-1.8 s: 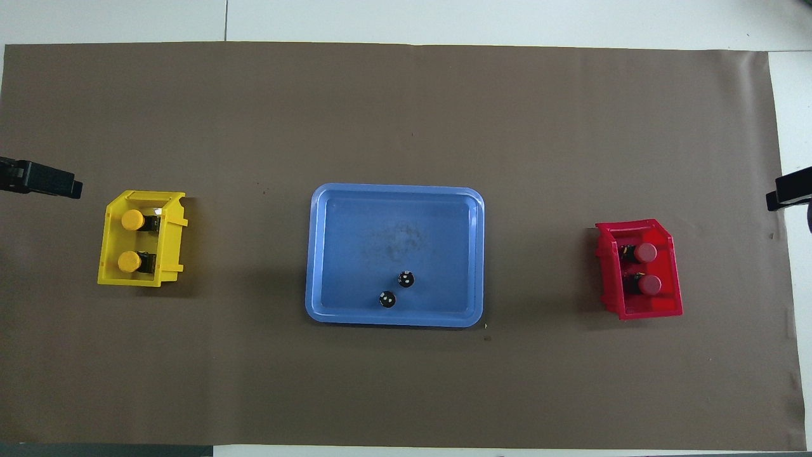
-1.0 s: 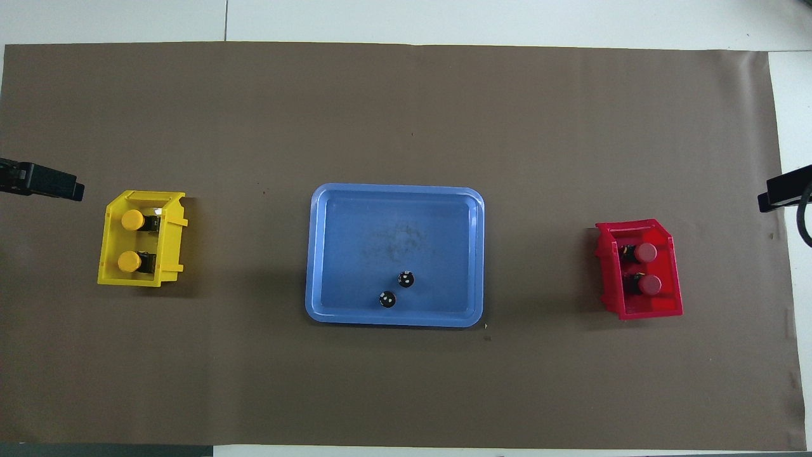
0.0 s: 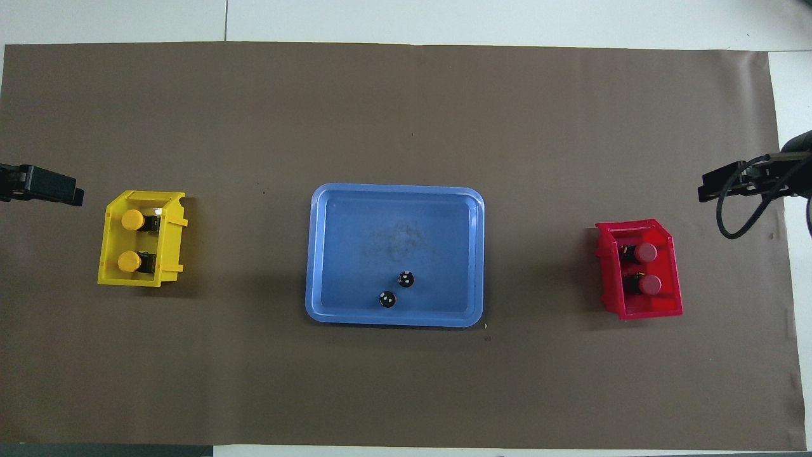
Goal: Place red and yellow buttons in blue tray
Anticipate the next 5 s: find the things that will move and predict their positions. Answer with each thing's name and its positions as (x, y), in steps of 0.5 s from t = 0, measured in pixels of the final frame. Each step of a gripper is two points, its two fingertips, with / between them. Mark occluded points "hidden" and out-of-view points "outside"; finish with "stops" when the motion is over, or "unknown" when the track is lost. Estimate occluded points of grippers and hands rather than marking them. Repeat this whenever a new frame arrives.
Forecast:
yellow button: (136, 261) (136, 261) (136, 261) (136, 261) (136, 261) (136, 261) (136, 261) (136, 261) (133, 256) (107, 250) (96, 247)
robot's left gripper: (74, 196)/(7, 193) (86, 204)/(24, 201) (112, 218)/(63, 216) (126, 242)/(85, 242) (135, 250)/(97, 250) (140, 255)/(105, 255) (143, 257)/(110, 257) (144, 258)/(114, 259) (135, 251)/(114, 251) (95, 244)/(71, 245) (98, 241)/(72, 242)
robot's right gripper: (765, 193)/(704, 194) (688, 203)/(649, 204) (668, 218)/(634, 219) (663, 218)/(629, 220) (652, 222)/(620, 225) (662, 227)/(630, 231) (660, 232)/(629, 236) (656, 237)/(627, 242) (655, 242)/(627, 248) (653, 248)/(629, 253) (654, 251)/(633, 255)

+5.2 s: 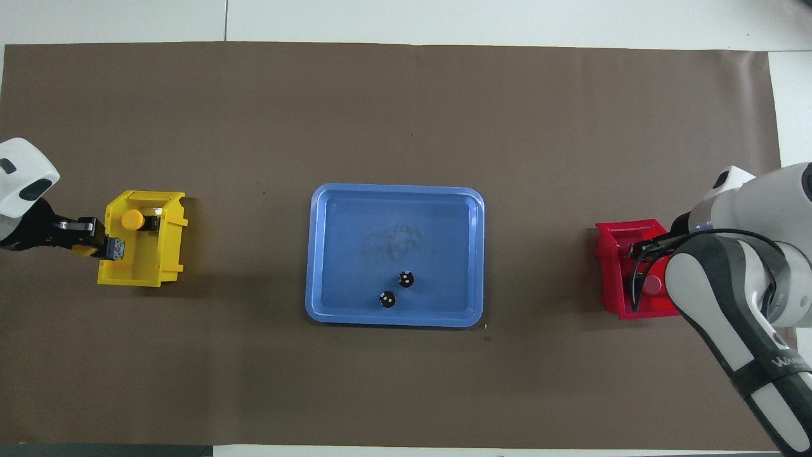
yellow button: (98, 246) (109, 245) (160, 243) (191, 248) (239, 241) (277, 235) (310, 237) (343, 242) (362, 246) (370, 246) (371, 244)
red button: (646, 251) (640, 223) (455, 205) (407, 214) (403, 219) stops
robot's left gripper: (99, 241)/(74, 242) (109, 239)/(84, 240) (163, 236)/(138, 240) (197, 239)/(173, 244) (238, 231)/(215, 237) (286, 225)/(265, 232) (319, 226)/(298, 234) (349, 231)/(329, 238) (367, 238)/(347, 244) (377, 237)/(357, 242) (378, 236)/(358, 241)
robot's right gripper: (659, 248)/(638, 253) (673, 212)/(648, 216) (466, 203)/(441, 198) (417, 219)/(396, 210) (416, 224)/(397, 213) (420, 228)/(399, 216) (438, 209)/(400, 190) (542, 200)/(495, 194) (646, 248)/(601, 255) (685, 255)/(643, 262) (679, 262)/(643, 267)

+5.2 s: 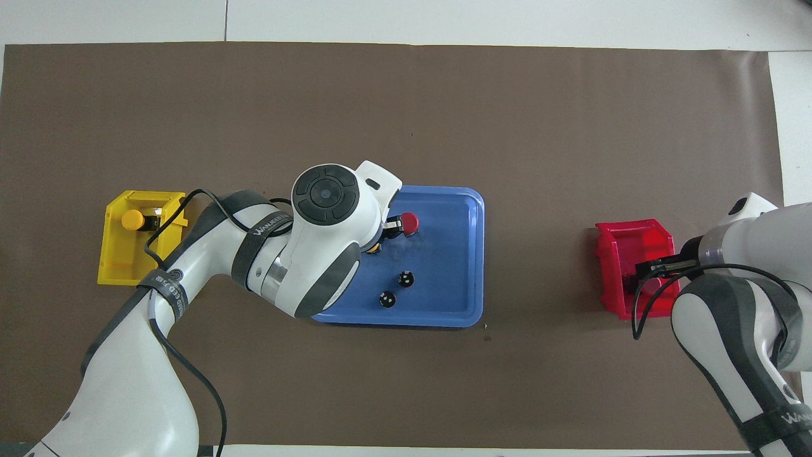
red button: (643, 284) (643, 284) (643, 284) (643, 284) (643, 284) (647, 280) (635, 244) (521, 218) (459, 213) (453, 219) (453, 220)
robot's left gripper: (378, 236)/(358, 241) (381, 235)/(356, 241) (390, 236)/(353, 245) (322, 219)/(269, 232) (181, 196)/(123, 205) (137, 201)/(79, 206) (123, 204)/(71, 208) (126, 206)/(83, 209) (136, 207)/(96, 211) (137, 207)/(101, 211) (141, 210)/(110, 213)
robot's right gripper: (676, 266)/(641, 271) (667, 274)/(635, 279) (665, 278)/(633, 283) (663, 281)/(633, 285) (660, 283)/(634, 287) (659, 280)/(639, 283) (674, 244)/(651, 248) (520, 212)/(495, 211) (472, 209)/(450, 207) (469, 222)/(449, 220) (474, 221)/(436, 217)

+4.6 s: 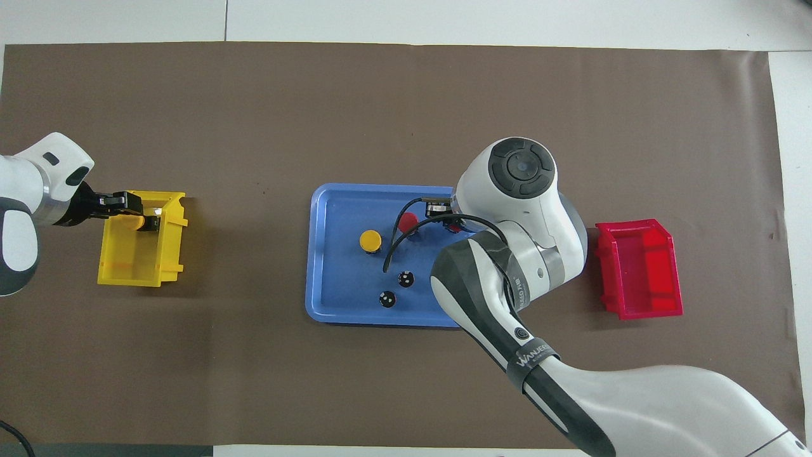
yellow button: (141, 221) (141, 221) (141, 221) (140, 224) (173, 227) (233, 229) (289, 229) (328, 227) (335, 225) stops
robot's left gripper: (137, 208)/(104, 211) (142, 211)/(111, 214) (147, 214)/(116, 217) (144, 214)/(123, 216) (121, 212)/(98, 214) (213, 206)/(188, 212) (303, 218)/(281, 227) (337, 215)/(317, 224) (341, 213)/(322, 221) (342, 213)/(323, 221) (347, 209)/(316, 223)
robot's right gripper: (468, 223)/(448, 220) (482, 213)/(436, 207) (590, 175)/(531, 162) (774, 185)/(697, 173) outside/(757, 197) outside/(746, 203) outside/(746, 204) outside/(744, 204) stops

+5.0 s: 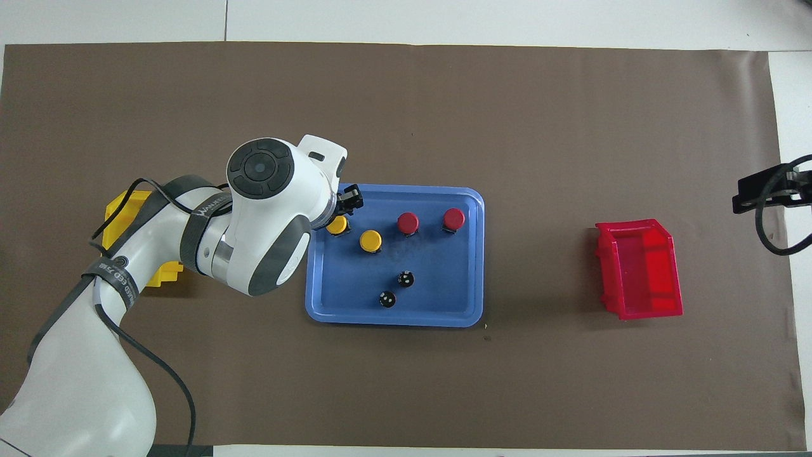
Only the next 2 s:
robot's left gripper: (348, 209)/(316, 223) (333, 205)/(285, 222) (243, 198)/(186, 209) (134, 194)/(71, 203) (101, 201)/(37, 209)

